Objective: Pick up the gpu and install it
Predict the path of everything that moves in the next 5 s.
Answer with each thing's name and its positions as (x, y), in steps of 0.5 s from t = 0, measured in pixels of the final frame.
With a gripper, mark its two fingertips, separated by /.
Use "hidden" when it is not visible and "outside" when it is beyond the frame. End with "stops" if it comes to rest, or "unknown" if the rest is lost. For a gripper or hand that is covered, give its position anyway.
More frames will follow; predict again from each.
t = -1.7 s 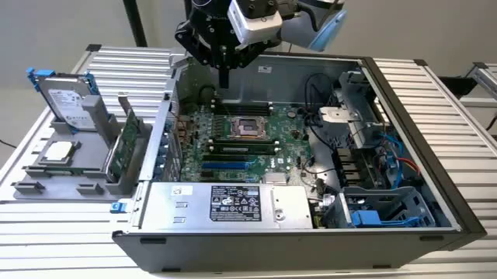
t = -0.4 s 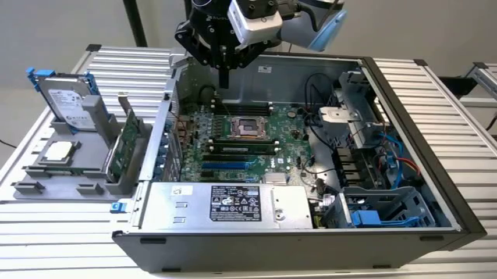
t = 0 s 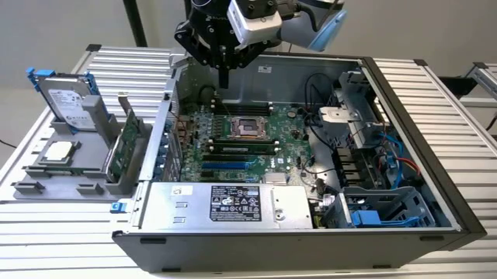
gripper: (224, 85)/(224, 85) (222, 85)/(222, 85) (218, 85)/(218, 85) (215, 85)/(215, 85) (211, 85)/(211, 85) (207, 85)/(207, 85) (202, 85)/(202, 85) (197, 85)/(197, 85) (193, 85)/(193, 85) (188, 85)/(188, 85) (184, 84)/(184, 84)

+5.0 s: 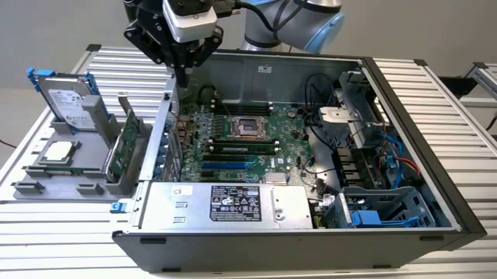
gripper: (184, 84)/(184, 84) (180, 84)/(180, 84) (175, 84)/(175, 84) (169, 84)/(169, 84) (164, 84)/(164, 84) (158, 84)/(158, 84) (152, 84)/(152, 84) (146, 84)/(146, 84) (140, 84)/(140, 84) (135, 84)/(135, 84) (129, 83)/(129, 83)

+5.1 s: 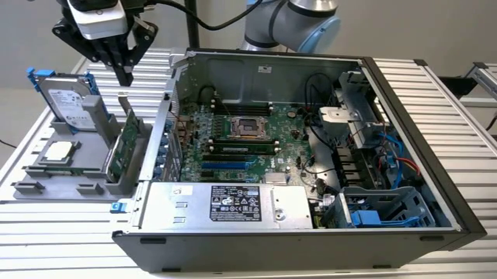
gripper: (128, 83)/(128, 83) (122, 83)/(122, 83) (116, 83)/(116, 83) (110, 83)/(110, 83) (105, 83)/(105, 83) (99, 83)/(99, 83) (94, 83)/(94, 83) (89, 83)/(89, 83) (85, 83)/(85, 83) stops

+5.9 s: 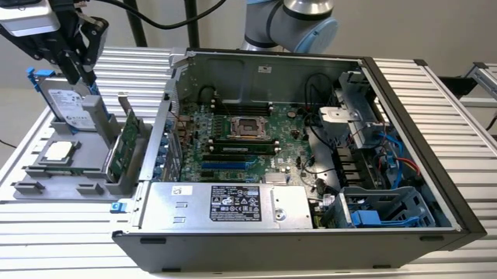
gripper: (109, 77)/(50, 74) (108, 77)/(49, 74) (109, 77)/(50, 74) (109, 78)/(51, 75) (110, 79)/(51, 76) (110, 80)/(52, 77) (110, 80)/(52, 77) (111, 81)/(53, 78) (112, 83)/(54, 80) (114, 85)/(57, 82) (115, 87)/(58, 84)

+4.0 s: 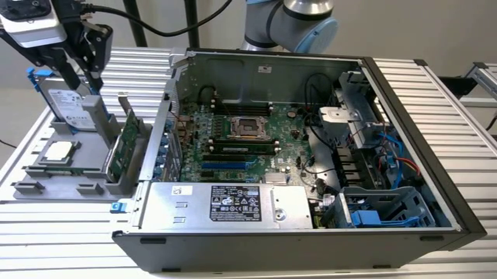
gripper: (112, 83)/(54, 80) (114, 85)/(57, 82) (115, 87)/(58, 84) (116, 88)/(59, 85) (116, 88)/(60, 86) (116, 89)/(60, 86) (116, 89)/(60, 86) (117, 91)/(61, 88) (117, 92)/(61, 90) stops

